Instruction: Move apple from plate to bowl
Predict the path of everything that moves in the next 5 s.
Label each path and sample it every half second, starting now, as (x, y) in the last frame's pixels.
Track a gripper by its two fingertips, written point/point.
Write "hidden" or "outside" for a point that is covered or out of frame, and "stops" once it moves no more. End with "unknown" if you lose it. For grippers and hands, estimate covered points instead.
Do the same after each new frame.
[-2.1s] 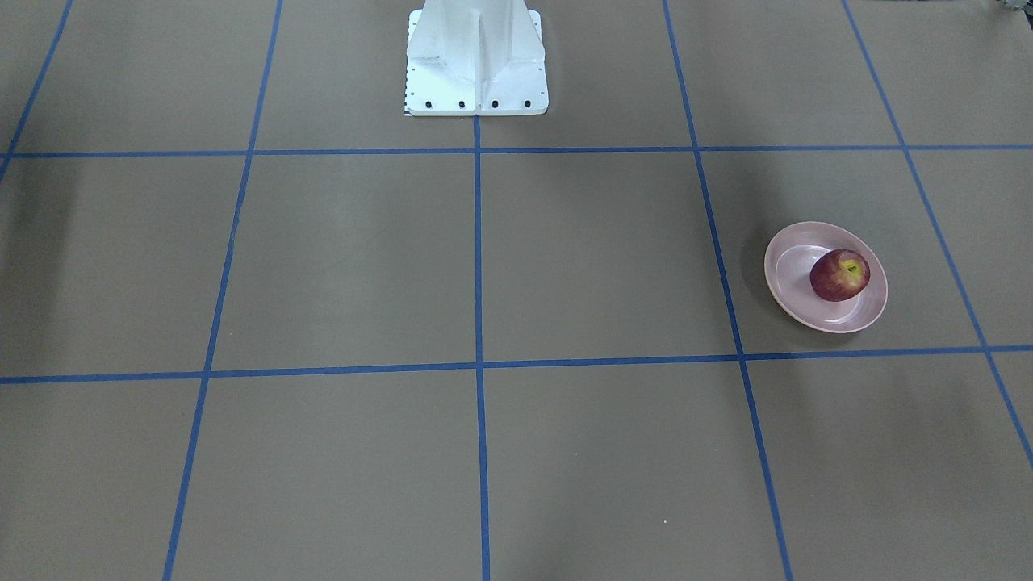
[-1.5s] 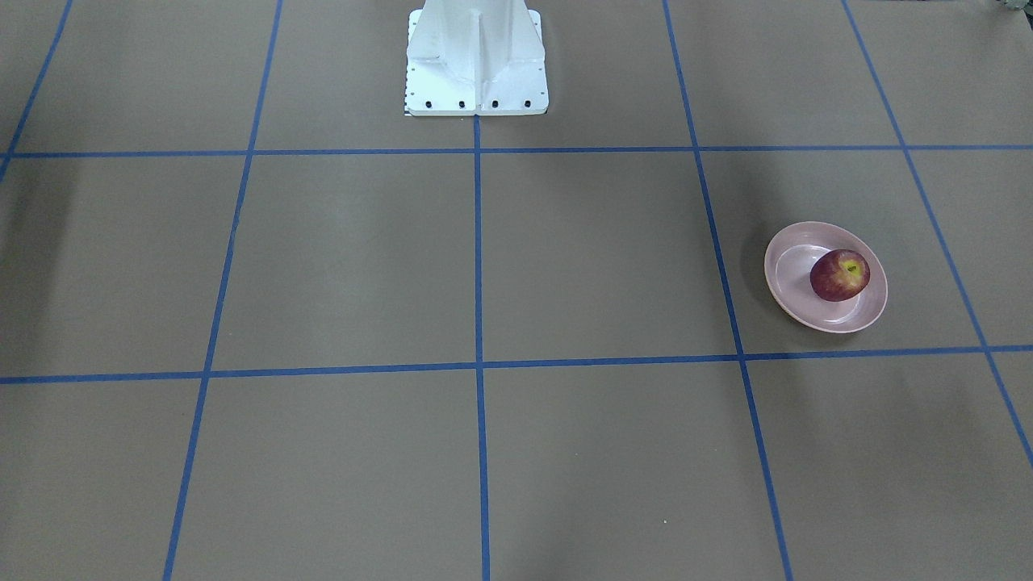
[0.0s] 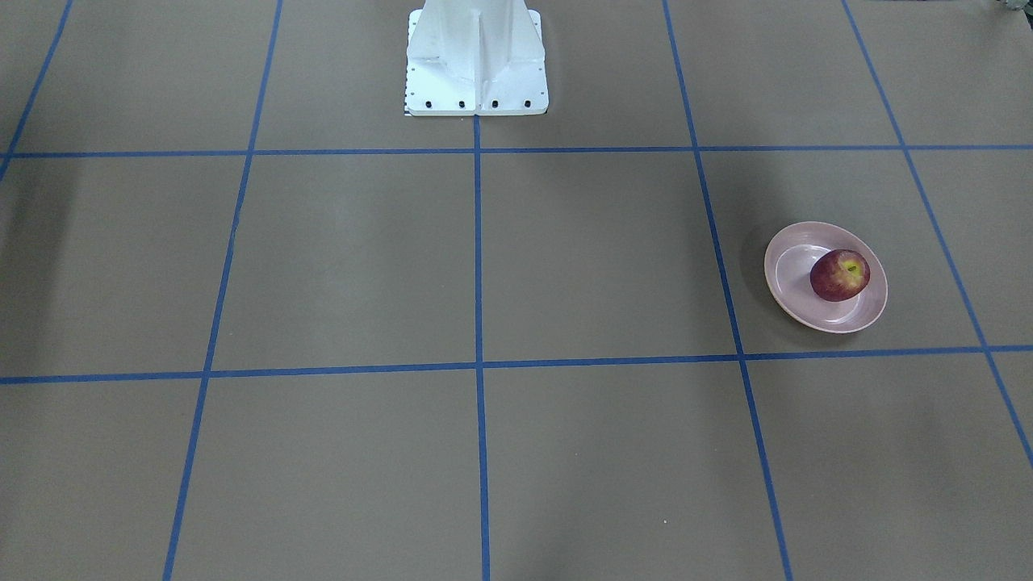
robot's left gripper: outside outside outside/(1000, 271) outside/(995, 273) outside/(995, 274) outside/(996, 274) outside/(996, 273) outside/(977, 276) (994, 273)/(936, 274) (941, 266)/(883, 269) (898, 269)/(843, 272)

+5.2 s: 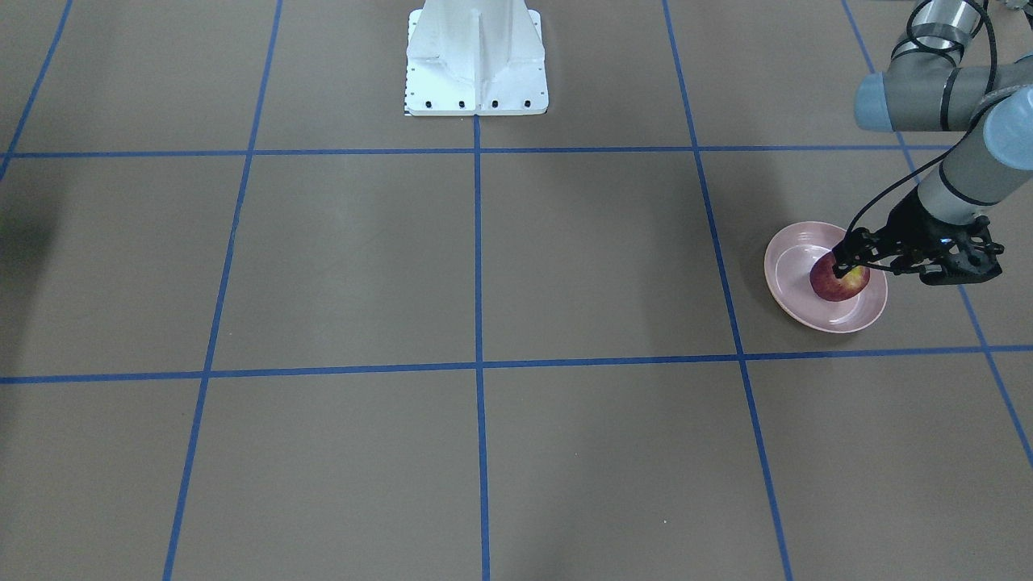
red apple: (839, 274) (839, 274) (838, 275) (837, 275) (835, 276) (814, 269) (794, 263) (770, 258) (743, 254) (715, 250) (660, 254)
small pink bowl: hidden hidden hidden hidden (34, 252) (149, 264) (264, 275) (350, 286) (411, 296) (473, 307) (473, 311)
robot's left gripper: (892, 273)/(838, 276) (886, 276)/(832, 278) (876, 275)/(823, 276) (871, 275)/(818, 276) (864, 277)/(812, 277) (848, 272)/(805, 272) (824, 263)/(778, 264) (803, 254)/(755, 254) (781, 251)/(731, 252) (742, 248)/(693, 249) (711, 242)/(663, 244)
robot's right gripper: outside outside outside outside outside (91, 239)/(88, 239) (222, 255)/(219, 255) (324, 293)/(321, 293) (401, 317)/(398, 317) (434, 309)/(432, 310) (448, 312)/(428, 313)

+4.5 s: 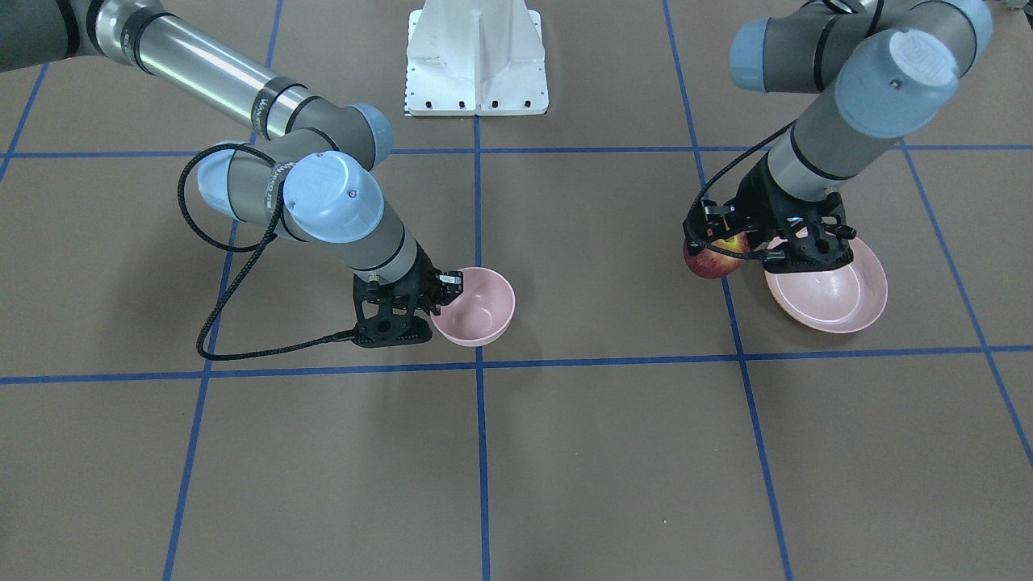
red apple: (715, 250) (659, 254) (604, 257) (549, 265) (501, 290) (478, 303) (472, 311) stops
robot's left gripper: (742, 248)/(693, 249) (711, 242)/(663, 244) (653, 235)/(604, 239) (577, 259)/(526, 264) (522, 289)/(472, 294) (500, 299)/(452, 305) (497, 310)/(450, 316) (508, 314)/(450, 321) (540, 308)/(480, 308) (653, 289)/(590, 282) (805, 257)/(740, 253)
robot's right gripper: (434, 309)/(432, 310) (448, 312)/(428, 313) (439, 326)/(380, 324) (348, 345)/(285, 338) (271, 356)/(208, 352) (244, 347)/(180, 346) (241, 344)/(177, 344) (238, 345)/(175, 345) (181, 350)/(114, 351) (68, 340)/outside outside

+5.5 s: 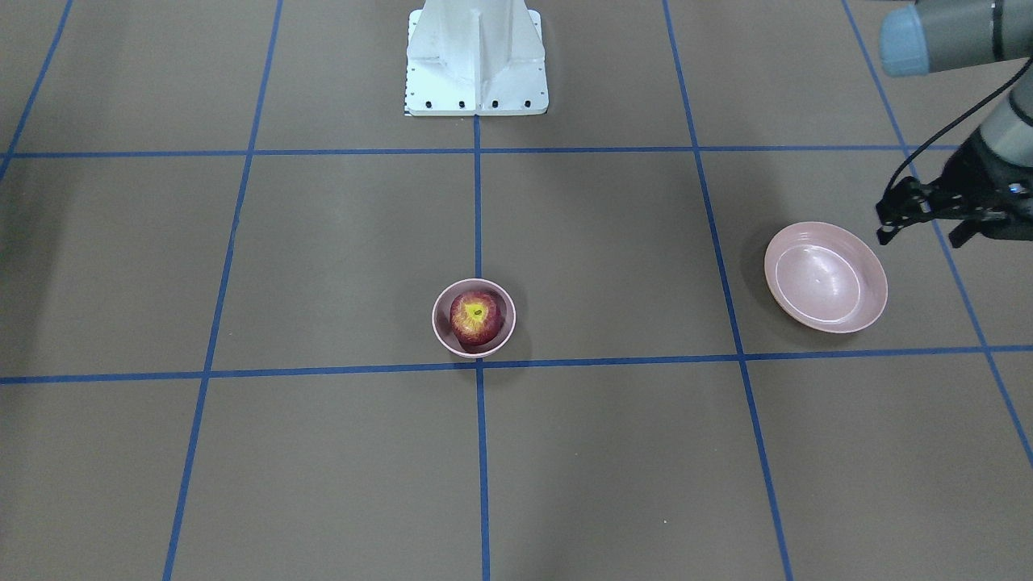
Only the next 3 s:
robot's left gripper: (980, 240)/(911, 235) outside outside outside outside stops

